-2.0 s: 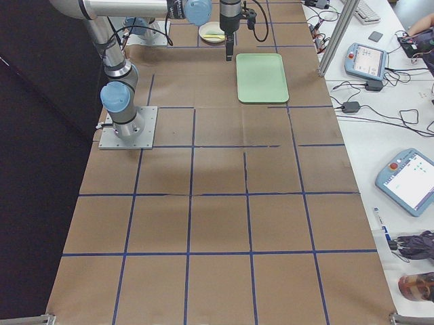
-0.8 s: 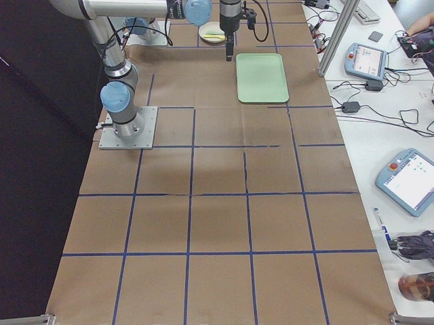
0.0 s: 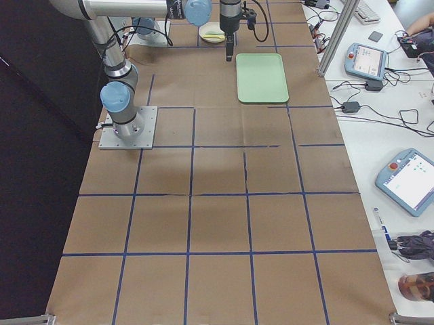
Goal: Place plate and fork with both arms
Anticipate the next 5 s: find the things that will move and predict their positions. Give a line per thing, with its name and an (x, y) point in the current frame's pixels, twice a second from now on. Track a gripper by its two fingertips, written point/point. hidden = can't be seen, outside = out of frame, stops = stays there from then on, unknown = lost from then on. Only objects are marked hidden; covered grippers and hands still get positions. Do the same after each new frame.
white round plate: (214, 32) (214, 32) (214, 32) (214, 32) (214, 32) (214, 32) (214, 32) (214, 32) (221, 33) (229, 35) (245, 50)
yellow plastic fork: (215, 37) (215, 37) (215, 37) (215, 37) (215, 37) (215, 37) (215, 37) (215, 37) (223, 38) (230, 39) (247, 54)
robot's left gripper: outside outside/(213, 3) (218, 11)/(215, 17) (219, 19)/(217, 24) (219, 23)/(218, 26) (219, 23)/(218, 26) (219, 23)/(218, 25) (218, 24)/(218, 25) (219, 23)/(219, 24) (228, 26)/(228, 26) (245, 36)/(245, 37)

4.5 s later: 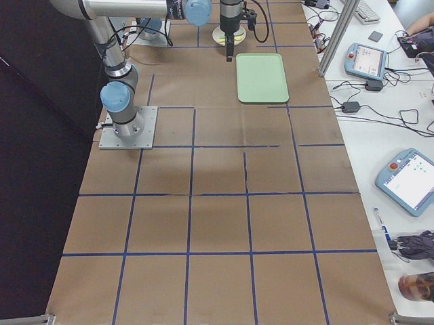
white round plate: (229, 35) (245, 50) (261, 65) (266, 69) (267, 71) stops
yellow plastic fork: (231, 39) (247, 54) (263, 69) (268, 74) (269, 75) stops
robot's left gripper: (229, 26)/(229, 26) (245, 37)/(245, 37) (259, 54)/(259, 54) (266, 61)/(266, 61) (264, 61)/(264, 62) (257, 45)/(259, 51) (236, 12)/(238, 20) outside/(217, 1) outside/(212, 1) stops
robot's right gripper: (229, 48)/(229, 61) (229, 48)/(229, 61) (229, 48)/(229, 61) (229, 48)/(229, 61) (228, 48)/(229, 61) (228, 48)/(229, 61) (228, 48)/(228, 62) (229, 47)/(229, 61) (240, 47)/(240, 61) (259, 43)/(260, 55) (265, 45)/(267, 56)

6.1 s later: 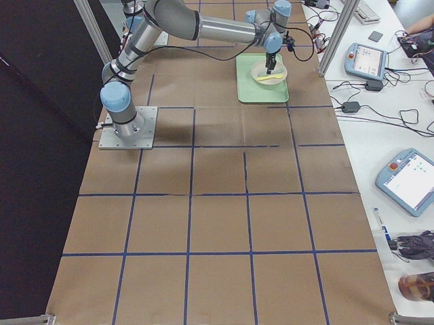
yellow plastic fork: (271, 77) (271, 77) (271, 77) (271, 77) (271, 77) (271, 77) (271, 77) (271, 76) (271, 74) (270, 76) (269, 88)
robot's right gripper: (267, 68)/(268, 74) (266, 70)/(267, 76) (267, 73)/(268, 78) (267, 75)/(267, 80) (266, 76)/(267, 81) (267, 77)/(267, 80) (267, 77)/(267, 79) (268, 74)/(268, 76) (266, 69)/(266, 71) (266, 75)/(266, 77) (266, 88)/(266, 90)

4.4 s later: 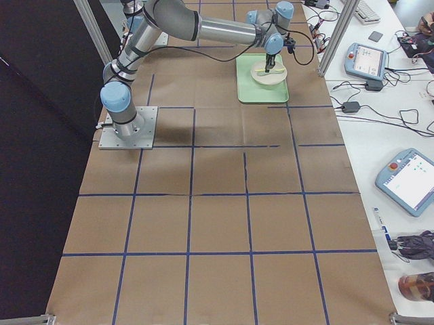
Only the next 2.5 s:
yellow plastic fork: (271, 72) (270, 85) (270, 93) stops
robot's right gripper: (266, 72)/(267, 74) (266, 85)/(266, 87) (267, 92)/(267, 95) (269, 85)/(269, 95) (263, 70)/(265, 82) (246, 57)/(248, 70)

